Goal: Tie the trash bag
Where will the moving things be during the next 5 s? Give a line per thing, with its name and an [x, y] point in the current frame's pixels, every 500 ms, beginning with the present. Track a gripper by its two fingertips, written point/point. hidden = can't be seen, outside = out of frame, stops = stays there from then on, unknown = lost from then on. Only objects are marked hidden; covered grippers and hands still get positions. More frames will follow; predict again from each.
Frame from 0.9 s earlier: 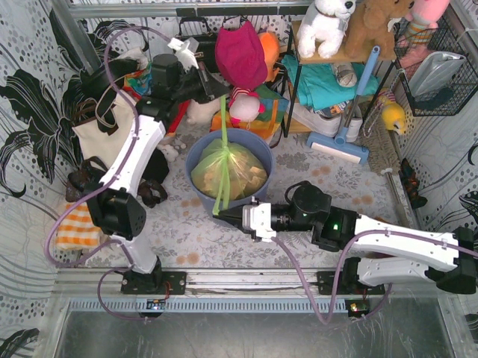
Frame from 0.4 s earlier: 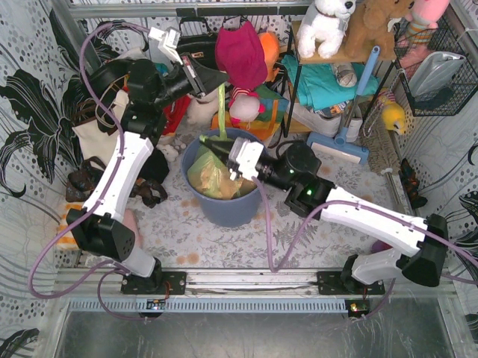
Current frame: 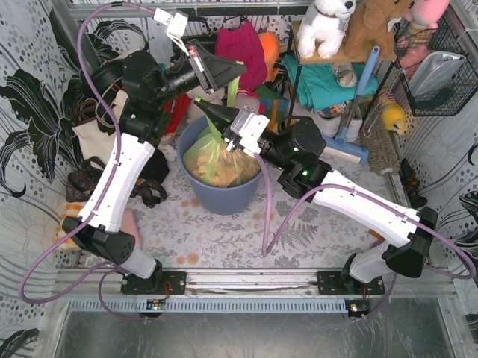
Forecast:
green translucent trash bag: [221, 154] [236, 163] [244, 166] stops
blue plastic bin: [222, 164] [240, 171] [247, 174] stops
robot's left gripper: [242, 64]/[242, 64] [256, 79]/[256, 79] [247, 76]/[258, 81] [219, 58]/[236, 64] [174, 91]/[201, 89] [135, 146]/[160, 132] [135, 180]/[158, 167] [143, 171]/[166, 163] [152, 171]/[177, 168] stops
robot's right gripper: [196, 100]/[196, 100] [209, 115]/[209, 115] [211, 125]/[222, 109] [225, 130]/[244, 101] [258, 122]/[283, 101] [320, 132]/[351, 125] [342, 177]/[368, 179] [338, 174]/[364, 177] [329, 175]/[354, 175] stops

